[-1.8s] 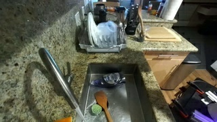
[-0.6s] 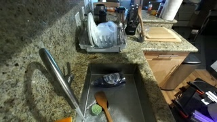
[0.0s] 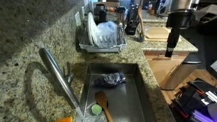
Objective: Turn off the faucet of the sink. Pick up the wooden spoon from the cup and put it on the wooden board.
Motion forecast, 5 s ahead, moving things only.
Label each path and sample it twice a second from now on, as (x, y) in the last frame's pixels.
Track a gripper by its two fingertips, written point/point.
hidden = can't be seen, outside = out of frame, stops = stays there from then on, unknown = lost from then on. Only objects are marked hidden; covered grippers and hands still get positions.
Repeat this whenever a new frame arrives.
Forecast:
gripper: (167, 53)/(167, 56) (141, 64)/(136, 72) (127, 61)/(121, 69) (121, 64)/(114, 72) (104, 53)/(95, 59) (99, 57)/(90, 62) (96, 59)/(87, 63) (90, 59)/(81, 63) (86, 59)/(76, 63) (76, 56)/(65, 60) (75, 58)/(64, 61)

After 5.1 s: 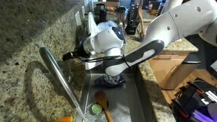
gripper: (75, 57)/(64, 60) (77, 55)/(66, 57) (73, 66)/(61, 67) (79, 53)/(68, 57) (80, 53)/(70, 57) (80, 55)/(69, 59) (81, 63)/(71, 68) (79, 59)/(69, 64) (78, 61)/(67, 64) (64, 61)/(50, 59) (64, 59)/(50, 55)

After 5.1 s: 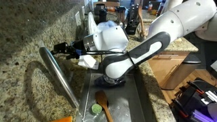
gripper: (66, 58)/(52, 53) (81, 33)/(69, 29) (89, 29)/(76, 26) (122, 25)/(110, 25) (139, 20)/(126, 22) (158, 16)/(146, 24) (164, 13)/(152, 20) (180, 14)/(167, 20) (182, 16)/(169, 19) (166, 18)/(156, 20) (158, 20)/(149, 22)

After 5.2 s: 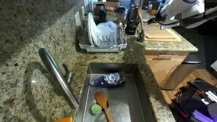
wooden spoon: (141, 20) (141, 20) (141, 20) (141, 20) (141, 20) (141, 20) (142, 20) (142, 20) (143, 18) (151, 2) (175, 2)
gripper: (157, 21)/(148, 24) (152, 16)/(143, 21) (149, 18)/(141, 22) (151, 15)/(143, 18) (149, 16)/(141, 17) (144, 18)/(136, 19) (142, 19)/(137, 20) (141, 19)/(139, 20) (143, 17)/(141, 17) outside outside

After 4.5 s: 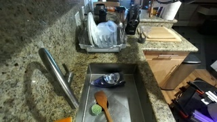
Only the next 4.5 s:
wooden spoon: (152, 1) (177, 3) (180, 11) (183, 20) (191, 24) (186, 26) (182, 28) (175, 30) (170, 33) (169, 33)
gripper: outside outside (184, 10)/(180, 10) (185, 18)/(182, 18) (193, 25)/(190, 24) (187, 27)/(184, 26) (184, 29)/(182, 28) (174, 32)/(173, 31) (172, 33)/(171, 31) (184, 28)/(179, 27)

